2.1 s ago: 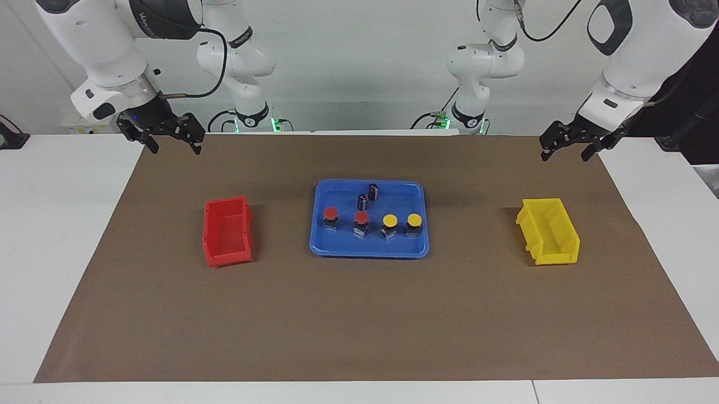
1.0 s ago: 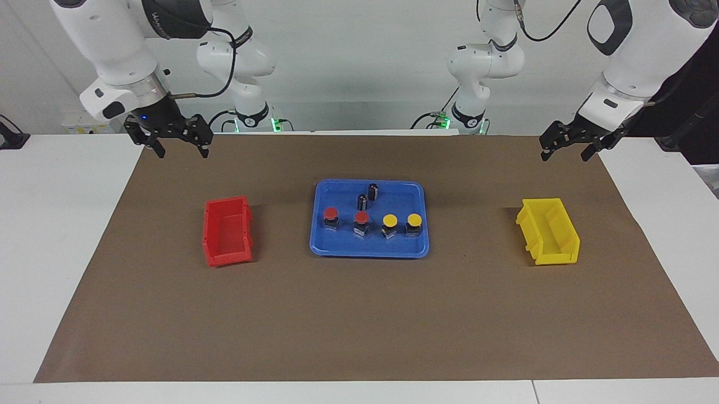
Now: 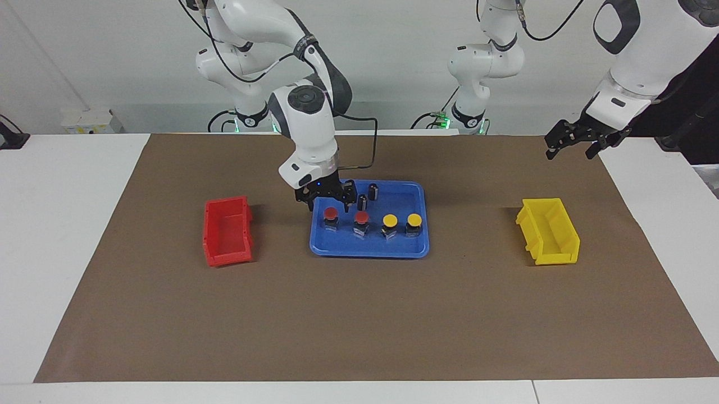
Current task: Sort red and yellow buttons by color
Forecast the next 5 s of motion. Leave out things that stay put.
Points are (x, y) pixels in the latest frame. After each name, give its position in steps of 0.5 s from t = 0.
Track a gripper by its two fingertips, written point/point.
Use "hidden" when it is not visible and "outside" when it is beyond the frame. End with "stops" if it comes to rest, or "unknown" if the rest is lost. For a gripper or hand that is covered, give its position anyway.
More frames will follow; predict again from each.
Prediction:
red push button: (330, 219) (330, 219) (330, 219) (330, 219) (329, 220) (308, 213) (241, 204) (219, 212) (226, 222) stops
yellow push button: (413, 224) (413, 224) (413, 224) (413, 224) (413, 224) (413, 224) (413, 224) (413, 224) (413, 224) (459, 220) (511, 215)
robot's left gripper: (551, 156)/(588, 155) (545, 154)/(581, 153) (544, 154)/(579, 153) (544, 154)/(580, 153) (544, 154)/(580, 153) (509, 174)/(546, 174) (423, 214)/(452, 213) (407, 220)/(433, 219) (405, 223)/(421, 222) (420, 216)/(434, 214) (530, 206)/(545, 205)
robot's right gripper: (312, 209)/(344, 210) (310, 209)/(339, 210) (312, 215)/(338, 214) (316, 215)/(340, 214) (321, 217)/(336, 216) (313, 212)/(327, 212) (231, 199)/(247, 197) (206, 211)/(222, 209) (216, 221)/(231, 218) (222, 222)/(236, 219) (220, 220)/(238, 217)

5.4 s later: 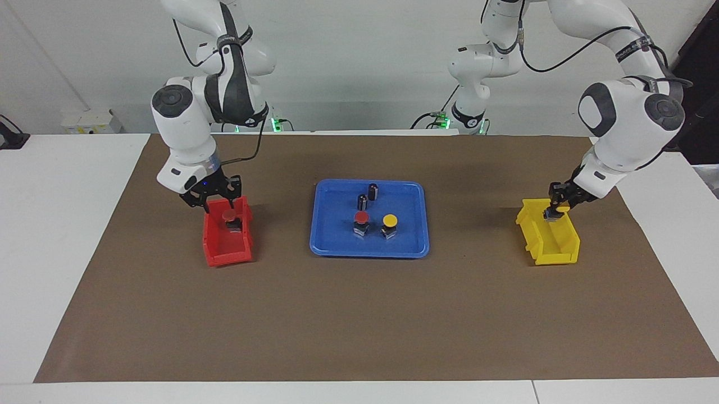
red push button: (361, 224) (361, 224) (361, 224) (361, 224) (361, 224) (355, 224) (310, 219) (228, 217) (219, 234) (225, 237) (227, 239)
yellow push button: (556, 211) (548, 217) stops
robot's left gripper: (555, 207)/(569, 206) (544, 214)/(557, 214) (538, 217)/(558, 217) (545, 211)/(568, 210) (535, 185)/(572, 184) (476, 196)/(511, 193) (454, 212)/(487, 208) (390, 228)/(422, 224) (377, 228)/(409, 225) (377, 227)/(406, 224) (384, 228)/(397, 225)
robot's right gripper: (209, 211)/(232, 207) (298, 208)/(322, 208) (350, 226)/(372, 227) (349, 225)/(372, 226) (352, 223)/(374, 224) (354, 222)/(369, 223) (305, 216)/(321, 217) (203, 218)/(220, 216) (212, 236)/(227, 233) stops

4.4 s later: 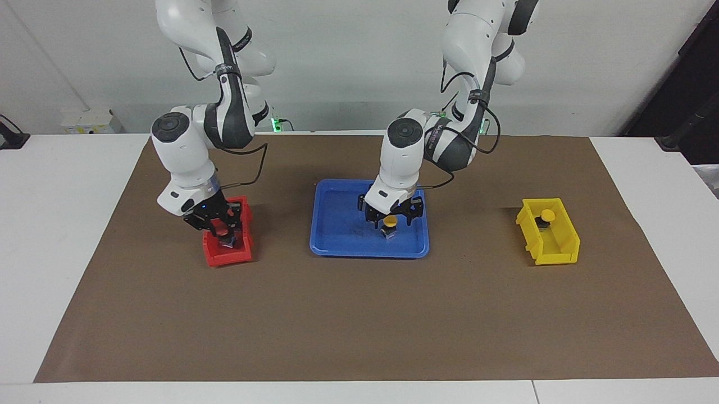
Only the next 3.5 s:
yellow push button: (389, 226) (392, 225) (439, 222) (534, 220) (566, 229) (558, 240) stops
robot's left gripper: (377, 227)/(406, 225) (383, 228)/(396, 225) (435, 223)/(449, 220) (556, 213)/(571, 213) (571, 228)/(587, 228) (557, 239)/(571, 239) (551, 244)/(565, 244) (551, 243)/(568, 243)
robot's right gripper: (216, 235)/(231, 232) (217, 238)/(231, 235) (209, 235)/(232, 230) (188, 199)/(216, 195) (155, 151)/(196, 146) (150, 150)/(191, 146) stops

